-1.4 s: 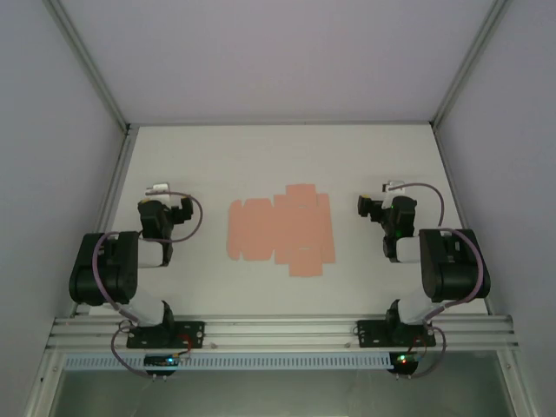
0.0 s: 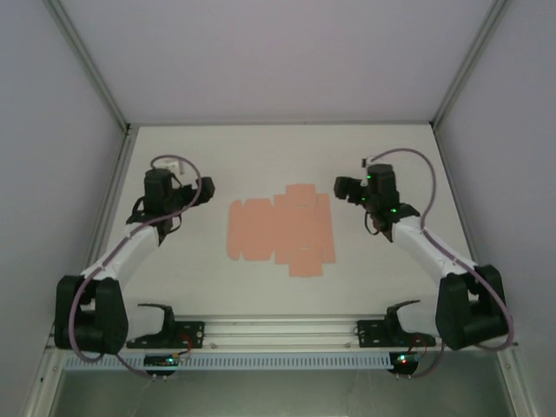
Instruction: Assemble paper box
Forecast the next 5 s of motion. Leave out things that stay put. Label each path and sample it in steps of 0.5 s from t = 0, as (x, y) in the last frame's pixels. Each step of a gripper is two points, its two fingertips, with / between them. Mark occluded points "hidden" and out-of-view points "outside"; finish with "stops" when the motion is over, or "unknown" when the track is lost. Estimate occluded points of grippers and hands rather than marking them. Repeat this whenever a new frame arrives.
salmon paper box blank: (281, 230) (281, 230) (281, 229) (282, 218) (285, 199) (287, 180) (288, 174) (282, 190) (272, 216) (264, 236) (265, 230)
robot's left gripper: (181, 184)/(208, 178) (222, 217)/(245, 210) (229, 221)/(248, 212) (242, 199)/(250, 196) (246, 190)/(246, 190) (239, 163)/(239, 163) (235, 162)/(235, 162) (185, 198)/(211, 185) (214, 182)/(237, 174) (246, 168)/(262, 162) (246, 181)/(262, 176)
robot's right gripper: (341, 179)/(366, 182) (321, 219)/(329, 220) (320, 218)/(327, 219) (318, 216)/(325, 218) (329, 204)/(343, 210) (337, 191)/(347, 191) (341, 187)/(341, 187) (328, 204)/(328, 204) (306, 204)/(306, 204) (288, 192)/(288, 192) (290, 186)/(290, 186)

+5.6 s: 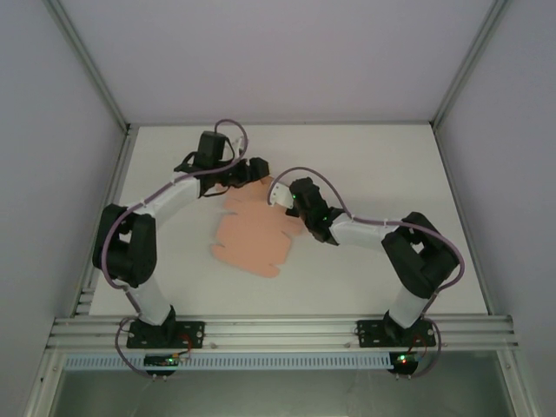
salmon paper box blank: (261, 222) (269, 215) (272, 216) (270, 216) (267, 215) (268, 218) (270, 224) (273, 230) (277, 234) (280, 239) (282, 244)
robot's left gripper: (260, 174)/(272, 169) (201, 192)/(225, 184) (207, 208)/(229, 201) (225, 200)/(242, 197) (246, 200)/(250, 199) (246, 202)/(248, 200) (236, 214)/(245, 203) (199, 186)/(224, 181) (226, 181)/(247, 187) (231, 186)/(255, 196) (227, 197)/(243, 208)
robot's right gripper: (291, 184)/(291, 184) (303, 177)/(303, 177) (301, 179)/(301, 179) (301, 181)/(301, 181) (296, 179)/(297, 179) (289, 188)/(289, 187) (284, 201)/(284, 200) (298, 198)/(298, 197) (294, 194)/(294, 194) (298, 195)/(298, 195) (296, 199)/(296, 199)

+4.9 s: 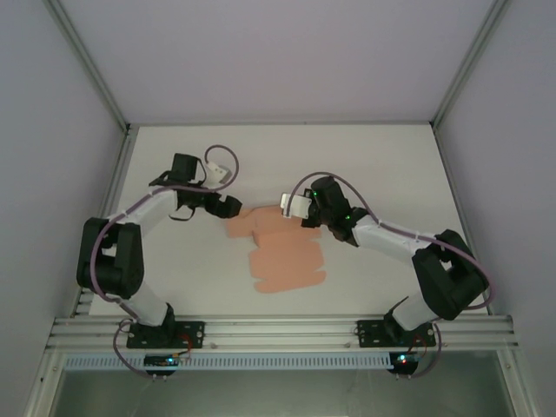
salmon paper box blank: (281, 244) (285, 243) (280, 239) (281, 235) (277, 229) (276, 226) (276, 219) (276, 209) (276, 201) (278, 205) (280, 208)
robot's left gripper: (222, 194)/(241, 205) (226, 198)/(242, 207) (227, 200)/(240, 207) (242, 202)/(244, 204) (245, 190)/(245, 190) (242, 187)/(245, 188) (193, 177)/(224, 172) (178, 195)/(204, 184) (192, 189)/(217, 181) (188, 182)/(213, 173) (210, 188)/(235, 183)
robot's right gripper: (296, 200)/(296, 200) (298, 198)/(298, 198) (298, 197)/(298, 196) (299, 194)/(299, 194) (299, 193)/(299, 193) (298, 188)/(298, 188) (292, 183)/(292, 183) (284, 174)/(284, 174) (289, 171)/(289, 171) (288, 177)/(288, 177) (290, 176)/(290, 176)

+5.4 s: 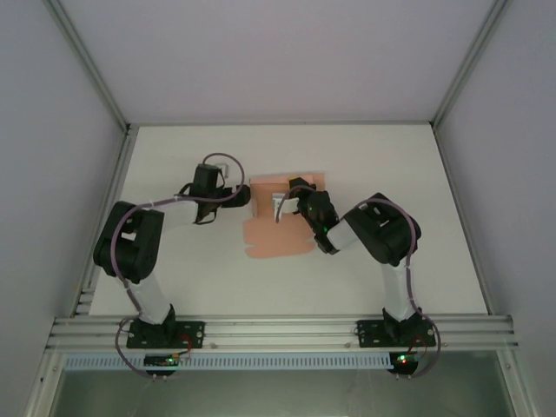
salmon paper box blank: (282, 211) (279, 212) (276, 212) (277, 208) (279, 202) (278, 200) (275, 206) (270, 214) (269, 213) (268, 213) (266, 200)
robot's left gripper: (222, 191)/(248, 189) (222, 204)/(247, 204) (230, 195)/(248, 197) (238, 189)/(255, 193) (251, 179)/(264, 182) (257, 178)/(264, 180) (258, 179)/(258, 179) (248, 197)/(248, 197) (246, 195)/(251, 195) (248, 191)/(249, 191) (247, 182)/(248, 182)
robot's right gripper: (290, 177)/(290, 177) (289, 177)/(289, 177) (287, 180)/(287, 180) (290, 180)/(290, 180) (293, 175)/(293, 175) (292, 174)/(292, 174) (290, 175)/(290, 174) (283, 187)/(283, 187) (281, 188)/(281, 188) (278, 204)/(284, 175) (298, 171)/(323, 156)

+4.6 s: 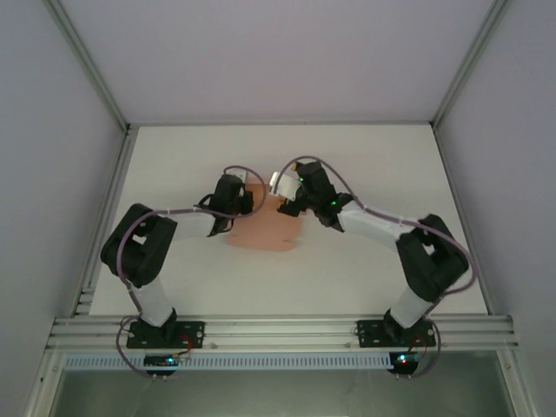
salmon paper box blank: (268, 214) (266, 199) (265, 199) (261, 201) (263, 203) (266, 204) (265, 200) (266, 195) (266, 193) (265, 194) (265, 189)
robot's left gripper: (248, 191)/(249, 191) (250, 181)/(251, 181) (246, 178)/(247, 178) (241, 182)/(242, 182) (242, 185)/(243, 185) (243, 188)/(244, 188) (246, 194)/(247, 193) (248, 191)/(249, 190) (244, 181)/(245, 180) stops
robot's right gripper: (280, 197)/(292, 168) (296, 180)/(315, 167) (297, 178)/(298, 178) (294, 182)/(303, 175) (303, 151)/(331, 143) (286, 161)/(315, 149) (282, 153)/(314, 146) (291, 155)/(324, 149) (309, 192)/(338, 183) (307, 189)/(333, 183) (303, 184)/(329, 183)

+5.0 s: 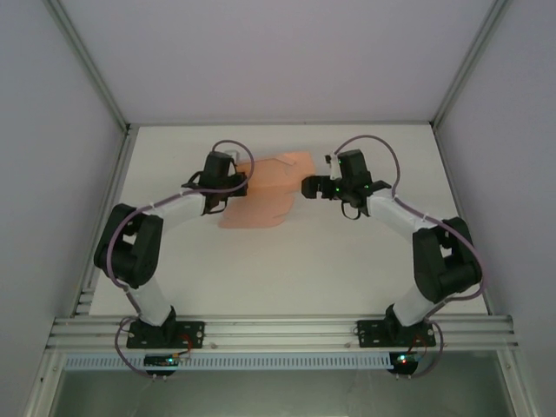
salmon paper box blank: (265, 189) (275, 195) (273, 193) (272, 192) (272, 192) (268, 195) (271, 196) (272, 198) (273, 201) (275, 196) (276, 191)
robot's left gripper: (246, 178)/(247, 178) (256, 185)/(257, 185) (254, 185)/(255, 185) (252, 182)/(253, 182) (254, 183)/(256, 183) (249, 188)/(250, 188) (254, 188)/(255, 188) (255, 191)/(256, 191) stops
robot's right gripper: (303, 184)/(329, 183) (296, 177)/(317, 188) (291, 184)/(316, 187) (317, 199)/(346, 198) (304, 183)/(331, 182) (287, 186)/(314, 181) (310, 176)/(338, 173) (307, 157)/(333, 154) (297, 175)/(322, 168) (290, 167)/(318, 159) (294, 157)/(325, 152)

